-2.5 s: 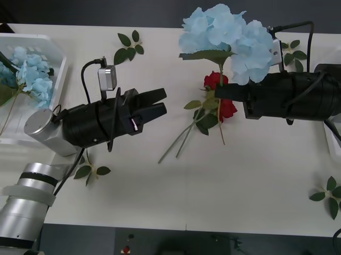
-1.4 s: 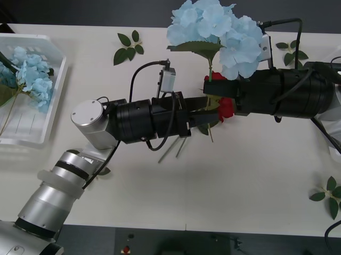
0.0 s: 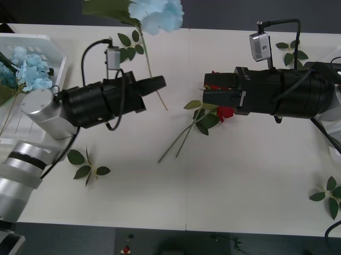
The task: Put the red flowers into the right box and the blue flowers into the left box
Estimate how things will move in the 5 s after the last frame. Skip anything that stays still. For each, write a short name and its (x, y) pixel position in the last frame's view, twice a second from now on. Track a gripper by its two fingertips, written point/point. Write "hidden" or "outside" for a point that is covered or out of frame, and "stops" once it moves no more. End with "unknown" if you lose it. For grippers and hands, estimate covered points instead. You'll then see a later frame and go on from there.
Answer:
blue hydrangea: (141, 19) (92, 12) hidden hidden (13, 72) stops
robot's left gripper: (167, 81)/(167, 81) (53, 41)/(53, 41) outside outside outside outside (71, 102)/(59, 86) (109, 120)/(103, 94) (126, 136)/(122, 112) (127, 132)/(121, 109) (128, 127)/(121, 107)
robot's right gripper: (203, 93)/(204, 78) (203, 93)/(204, 78) (219, 93)/(219, 87) (235, 94)/(239, 94) (209, 96)/(228, 102) (185, 88)/(209, 103) (189, 90)/(213, 105) (206, 102)/(231, 116) (205, 114)/(228, 130) (199, 116)/(220, 133) (205, 120)/(219, 131)

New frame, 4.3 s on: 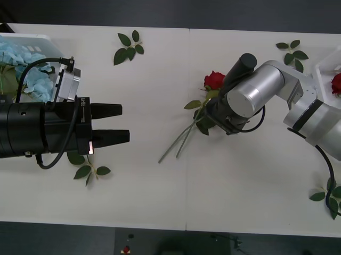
red rose with light leaves: (208, 99) (204, 99) (206, 104) (207, 98) (222, 95) (274, 92) (326, 89) hidden hidden hidden hidden
red rose with dark leaves: (210, 120) (210, 120) (212, 123) (224, 108) (241, 93) hidden hidden hidden hidden hidden (335, 161)
robot's right gripper: (203, 114)/(225, 131) (199, 116)/(220, 133) (207, 122)/(210, 125) (212, 121)/(212, 121) (243, 91)/(243, 91) (260, 81)/(260, 81) outside outside outside outside (266, 60)/(296, 67)

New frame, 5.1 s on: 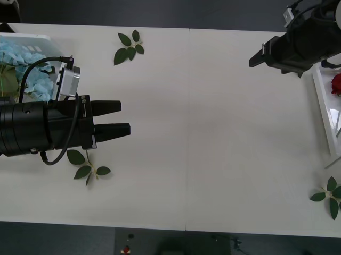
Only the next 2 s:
red rose with dark leaves: (335, 161) (329, 155) hidden hidden hidden
robot's right gripper: (250, 64)/(279, 71) (226, 103)/(245, 98) (249, 131)/(245, 107) (243, 155)/(233, 114) (241, 154)/(230, 113)

